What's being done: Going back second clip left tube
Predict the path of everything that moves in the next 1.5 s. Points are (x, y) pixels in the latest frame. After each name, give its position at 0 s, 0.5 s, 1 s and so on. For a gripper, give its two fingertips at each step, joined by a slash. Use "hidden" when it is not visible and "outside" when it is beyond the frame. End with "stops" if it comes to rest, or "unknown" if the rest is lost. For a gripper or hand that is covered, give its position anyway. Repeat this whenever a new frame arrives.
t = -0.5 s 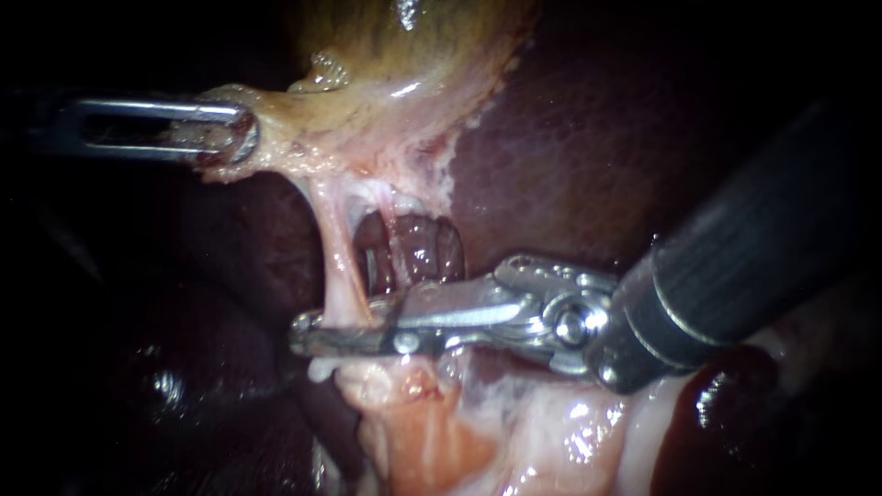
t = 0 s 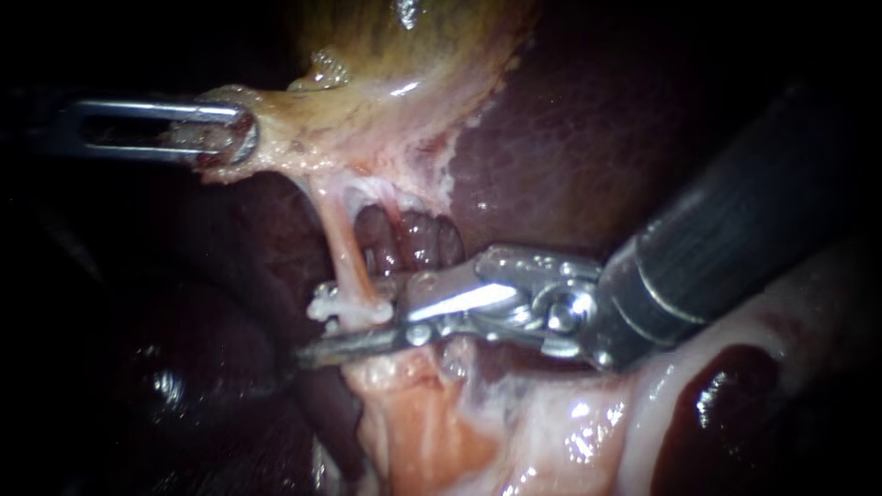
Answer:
white surgical clip: (349, 306) (353, 304) (352, 307) (370, 315)
left gripper: (256, 134)/(252, 136) (259, 136)/(255, 139) (258, 136)/(254, 139) (301, 153)/(295, 155)
right gripper: (296, 358)/(331, 291) (335, 329)/(368, 255) (483, 341)/(485, 255) (553, 324)/(548, 234)

